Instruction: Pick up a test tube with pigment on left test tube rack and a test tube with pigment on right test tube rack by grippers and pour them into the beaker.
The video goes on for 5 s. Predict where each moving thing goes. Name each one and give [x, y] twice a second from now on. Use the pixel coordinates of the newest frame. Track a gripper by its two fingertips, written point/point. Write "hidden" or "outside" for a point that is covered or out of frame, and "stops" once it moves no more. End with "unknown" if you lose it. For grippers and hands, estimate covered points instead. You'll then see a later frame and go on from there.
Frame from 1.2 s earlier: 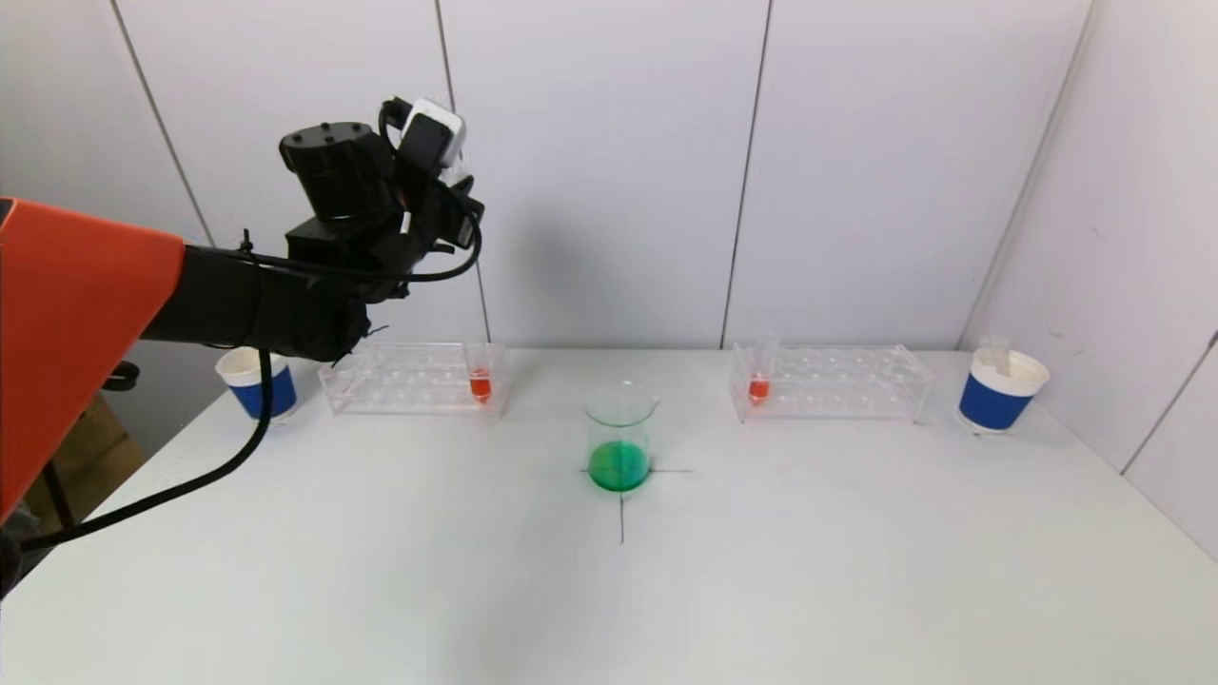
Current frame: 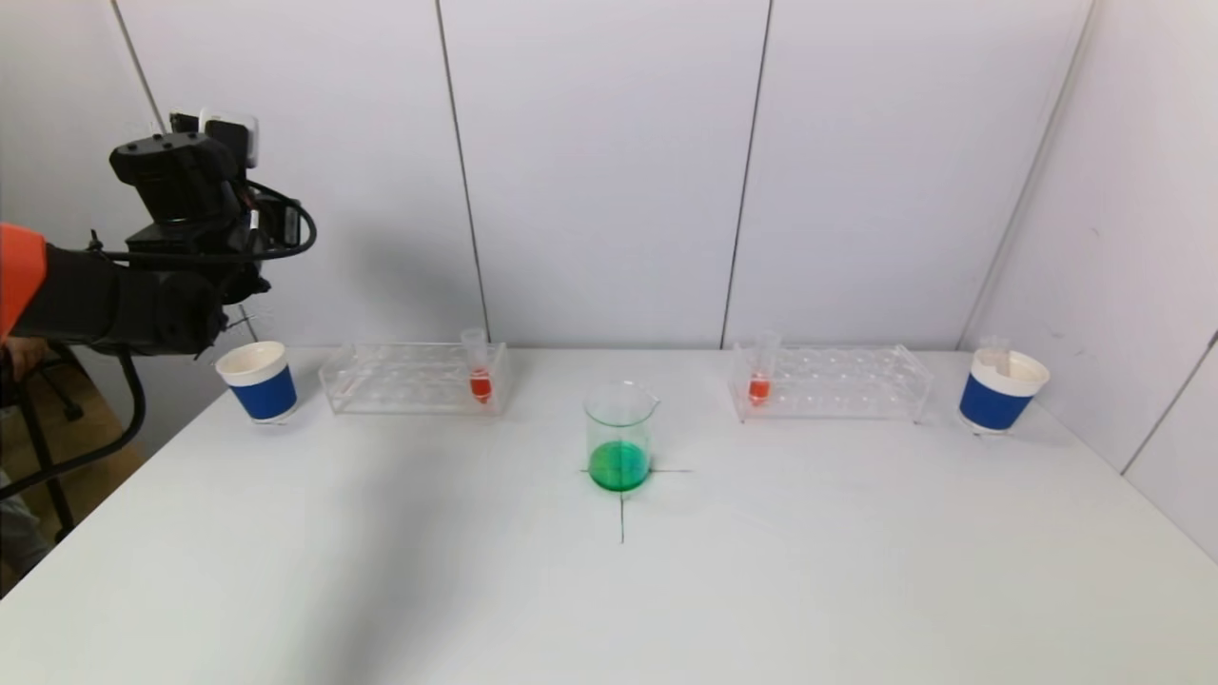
empty clear test tube: [247, 249] [228, 272] [209, 295] [228, 317] [249, 341] [253, 351] [257, 360] [260, 363] stops
robot's left gripper: [230, 185]/[252, 187] [177, 239]/[199, 238] [184, 253]/[206, 251] [205, 276]/[226, 274] [221, 292]/[240, 289] [217, 303]/[237, 300] [219, 308]/[238, 306] [221, 312]/[240, 309] [223, 315]/[242, 312] [209, 316]/[254, 310] [187, 320]/[274, 308]

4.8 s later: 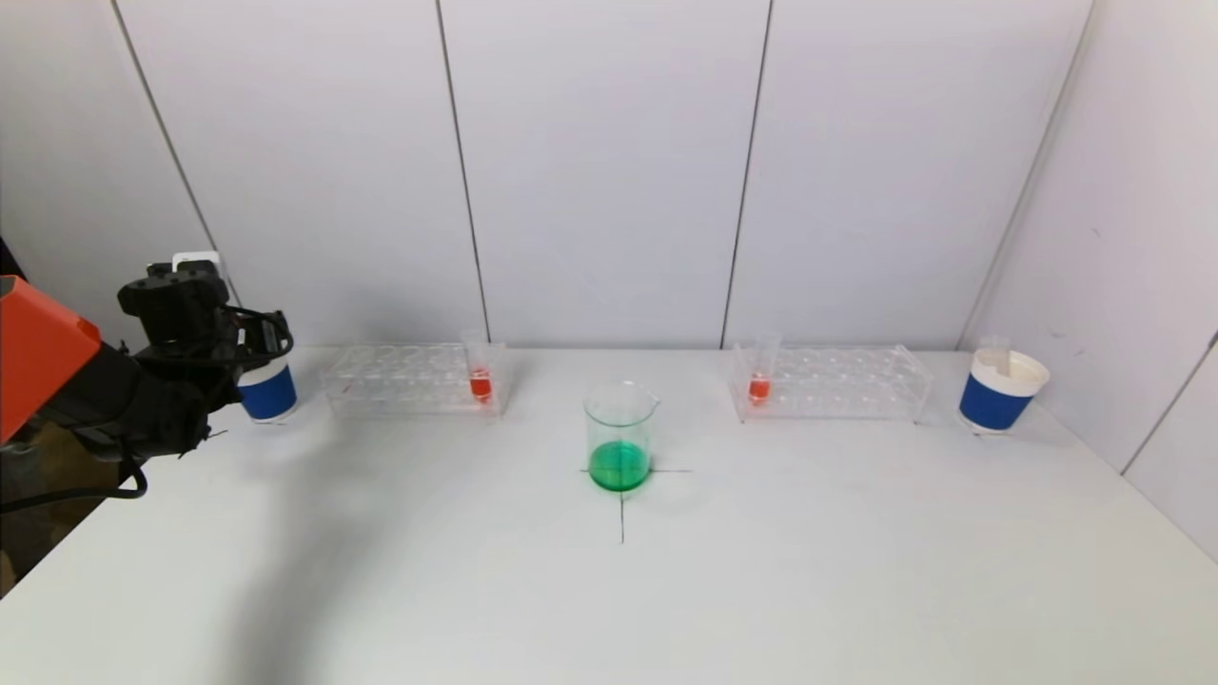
robot's left gripper: [192, 319]/[270, 308] [191, 313]/[277, 302] [223, 303]/[311, 295] [188, 331]/[286, 325] [40, 409]/[165, 407] outside/[59, 626] outside outside outside stops

